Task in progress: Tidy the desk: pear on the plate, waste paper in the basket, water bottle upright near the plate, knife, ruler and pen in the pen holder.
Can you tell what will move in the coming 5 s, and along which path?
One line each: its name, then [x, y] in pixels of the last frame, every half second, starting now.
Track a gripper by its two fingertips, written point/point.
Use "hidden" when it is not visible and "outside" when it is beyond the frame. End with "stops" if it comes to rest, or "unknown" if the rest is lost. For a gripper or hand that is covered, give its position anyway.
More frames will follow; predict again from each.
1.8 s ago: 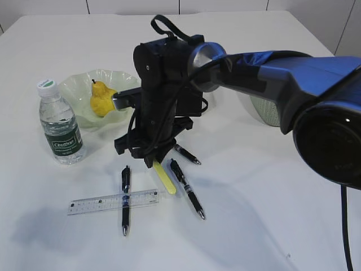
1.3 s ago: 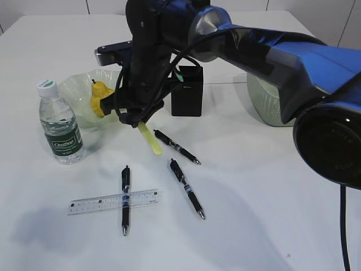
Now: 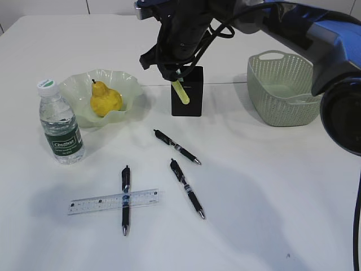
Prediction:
yellow utility knife: [175, 82] [181, 65] [195, 39] [192, 35] [194, 39] [191, 37] [190, 41] [188, 52] [188, 63] stops
robot's right gripper: [164, 72]/[171, 69] [173, 58]/[179, 55] [188, 29]/[194, 27] [187, 31]/[193, 29] [189, 33]/[196, 31] [185, 35]/[192, 33] [186, 36]/[193, 34] [184, 41]/[190, 39] [183, 56]/[189, 53] stops

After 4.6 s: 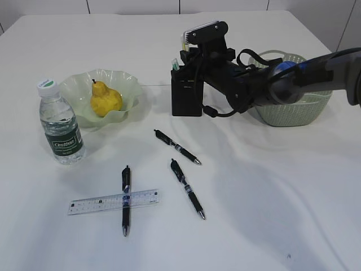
yellow utility knife: [188, 64] [188, 64] [186, 79] [186, 85] stops
robot's left gripper: outside outside outside outside outside outside outside outside outside [76, 149]/[82, 166] [114, 148]/[119, 171]
robot's right gripper: [183, 56]/[189, 53] [183, 55]/[189, 53] [181, 56]/[190, 53] [184, 56]/[195, 52] [199, 35]/[212, 32] [226, 25]/[242, 23] [247, 45]/[263, 42] [258, 56]/[275, 52] [262, 62]/[278, 58] [269, 61]/[285, 57] [269, 61]/[286, 57]

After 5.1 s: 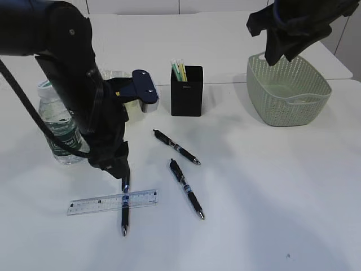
robot's left gripper: [117, 148]/[122, 172] [119, 161]/[123, 185] [109, 161]/[111, 186] [106, 169]/[108, 193] [105, 175]/[108, 198] [106, 184]/[108, 207] [108, 184]/[110, 207] [114, 185]/[116, 208] [113, 183]/[114, 207] stops
robot's right gripper: [269, 61]/[286, 57] [272, 60]/[289, 55] [275, 59]/[292, 54] stops

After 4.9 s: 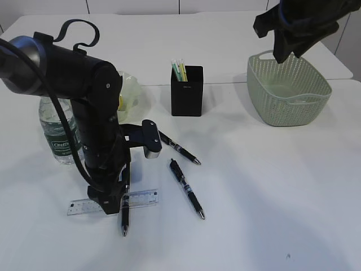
clear plastic ruler: [113, 202] [113, 202] [113, 202] [113, 202] [112, 200] [111, 200] [109, 202] [108, 202] [112, 193] [128, 157] [143, 132]
robot's left gripper: [113, 186]/[114, 209] [113, 187]/[114, 211] [113, 190]/[114, 214] [114, 191]/[115, 214] [113, 196]/[113, 208] [113, 196]/[113, 208] [111, 198]/[112, 209] [108, 200]/[109, 212] [112, 190]/[114, 202] [127, 152]/[132, 162] [139, 129]/[146, 137]
robot's right gripper: [278, 58]/[294, 53] [278, 58]/[294, 53] [278, 58]/[294, 53] [278, 58]/[294, 53] [278, 58]/[294, 53] [278, 58]/[294, 53] [278, 58]/[294, 53] [277, 50]/[294, 45] [277, 30]/[292, 26] stops

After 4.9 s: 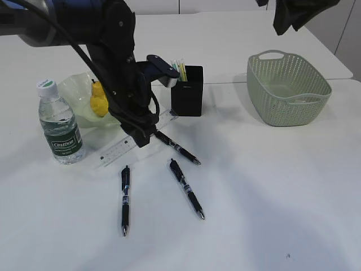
clear plastic ruler: [138, 138] [166, 99] [185, 52] [189, 15] [190, 12] [191, 23] [192, 35] [190, 48] [185, 54] [186, 57] [186, 62]
robot's left gripper: [135, 135]/[142, 144] [162, 98]/[171, 105] [183, 52]/[194, 58] [187, 12]/[199, 16] [188, 10]/[200, 13] [188, 22]/[200, 25] [189, 33]/[200, 36] [189, 43]/[200, 46] [184, 47]/[195, 50] [184, 51]/[195, 54] [184, 56]/[195, 59]

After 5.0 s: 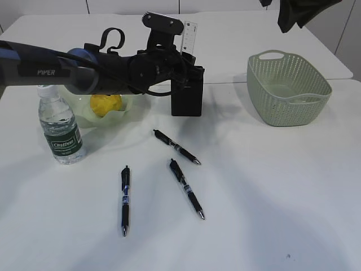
clear plastic ruler: [186, 62] [186, 62] [187, 80] stops
robot's left gripper: [184, 56]/[195, 59] [184, 55]/[196, 58] [182, 55]/[198, 59] [166, 48]/[182, 53] [149, 36]/[166, 37] [136, 24]/[153, 24] [119, 32]/[135, 41] [109, 48]/[124, 57] [94, 73]/[114, 75] [75, 52]/[96, 53] outside
robot's right gripper: [283, 28]/[298, 23] [283, 28]/[298, 23] [283, 28]/[298, 23] [283, 28]/[298, 23] [283, 28]/[298, 23] [280, 9]/[295, 5] [269, 12]/[284, 10] [257, 14]/[272, 12] [233, 18]/[248, 17] [229, 19]/[244, 17] [230, 36]/[245, 33]

